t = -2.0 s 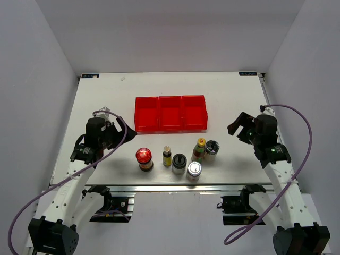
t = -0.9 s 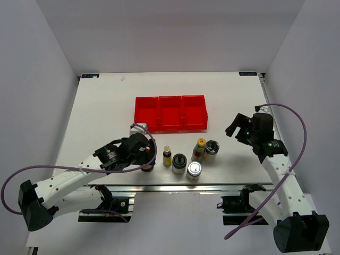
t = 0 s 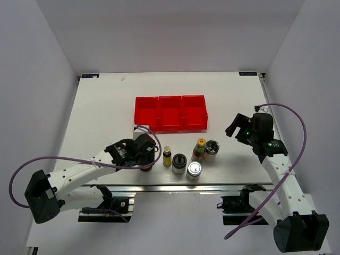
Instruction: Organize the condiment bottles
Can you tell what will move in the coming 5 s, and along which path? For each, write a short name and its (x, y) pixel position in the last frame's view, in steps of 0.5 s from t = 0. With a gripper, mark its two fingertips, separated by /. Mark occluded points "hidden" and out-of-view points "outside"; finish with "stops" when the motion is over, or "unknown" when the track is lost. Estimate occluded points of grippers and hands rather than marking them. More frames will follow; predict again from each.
red-lid sauce jar: (145, 160) hidden (144, 100) stops
small yellow-label bottle: (167, 156) (167, 156) (167, 156) (167, 156) (167, 156) (167, 156) (167, 156) (161, 167) (161, 167) hidden hidden
robot's left gripper: (137, 158)/(152, 159) (142, 131)/(157, 132) (141, 97)/(155, 96) (138, 100)/(151, 100) (140, 101)/(153, 100) (138, 97)/(154, 95) (144, 117)/(161, 118) (151, 145)/(167, 150) (155, 147)/(170, 154) (154, 161)/(171, 169) (156, 161)/(170, 167)

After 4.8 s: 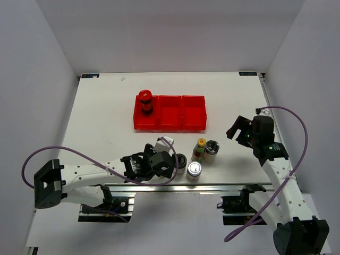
robot's left gripper: (154, 160)/(171, 167) (158, 163)/(166, 166) (155, 141)/(164, 142) (165, 96)/(173, 97) (168, 97)/(176, 98) (164, 99)/(172, 100) (162, 93)/(177, 95) (162, 94)/(178, 98) (182, 131)/(194, 144) (192, 139)/(203, 153) (197, 139)/(206, 151)

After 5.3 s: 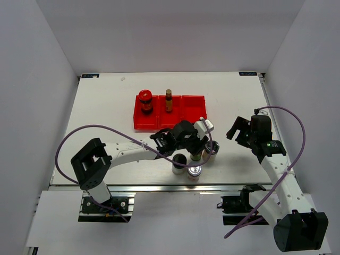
green-label bottle with yellow cap: (198, 149) (185, 133) (173, 109) (170, 102) (169, 107) stops
robot's left gripper: (199, 140)/(205, 147) (187, 127)/(195, 133) (166, 95)/(175, 98) (168, 95)/(176, 99) (166, 100)/(175, 103) (163, 93)/(179, 97) (161, 117)/(176, 124) (164, 160)/(177, 170) (169, 158)/(183, 168) (174, 151)/(188, 161) (178, 148)/(189, 155)
robot's right gripper: (228, 133)/(243, 140) (228, 133)/(243, 140) (228, 133)/(244, 140) (229, 133)/(244, 140) (228, 134)/(244, 141) (228, 133)/(244, 140) (227, 133)/(242, 139) (226, 134)/(241, 140) (226, 135)/(241, 141) (225, 135)/(241, 141) (232, 122)/(247, 130)

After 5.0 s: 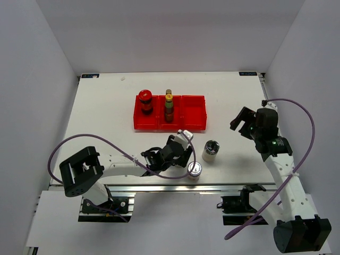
black-cap shaker: hidden (181, 127) (193, 112) hidden (193, 103) stops
shaker with glossy clear-black lid: (210, 151) (210, 151) (210, 151) (210, 151) (210, 151) (210, 151) (210, 151) (209, 149) (208, 145) (198, 121) (198, 111)
robot's left gripper: (178, 148)/(189, 155) (177, 116)/(190, 122) (191, 98)/(203, 104) (191, 96)/(202, 101) (189, 96)/(201, 101) (188, 89)/(203, 95) (165, 105)/(182, 109) (144, 140)/(161, 140) (138, 143)/(155, 142) (136, 143)/(153, 142) (135, 144)/(152, 143)
robot's right gripper: (232, 122)/(247, 130) (230, 120)/(245, 127) (230, 123)/(246, 130) (227, 121)/(243, 127) (225, 121)/(241, 127) (226, 117)/(242, 121) (206, 142)/(223, 142) (205, 150)/(222, 148) (204, 147)/(218, 146) (189, 113)/(203, 112) (193, 107)/(206, 107)

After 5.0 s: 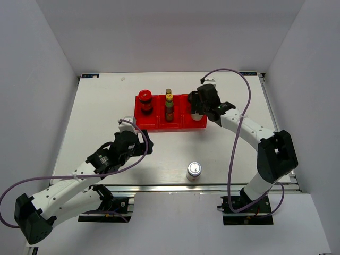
silver-lid jar: (194, 171) (194, 171) (194, 171) (194, 171) hidden hidden hidden hidden (146, 113) stops
robot's left gripper: (135, 144)/(152, 143) (136, 145)/(153, 144) (144, 148)/(160, 150) (175, 167)/(188, 180) (186, 167)/(200, 181) (190, 164)/(201, 174) (163, 139)/(176, 143) (136, 115)/(149, 114) (139, 109)/(151, 109) (140, 112)/(152, 112) (135, 103)/(152, 102)
robot's right gripper: (193, 107)/(206, 107) (190, 110)/(202, 110) (188, 109)/(204, 108) (209, 112)/(226, 116) (221, 129)/(239, 135) (221, 132)/(239, 137) (220, 133)/(238, 139) (219, 130)/(236, 136) (222, 128)/(239, 135) (221, 129)/(238, 135) (218, 127)/(235, 132)

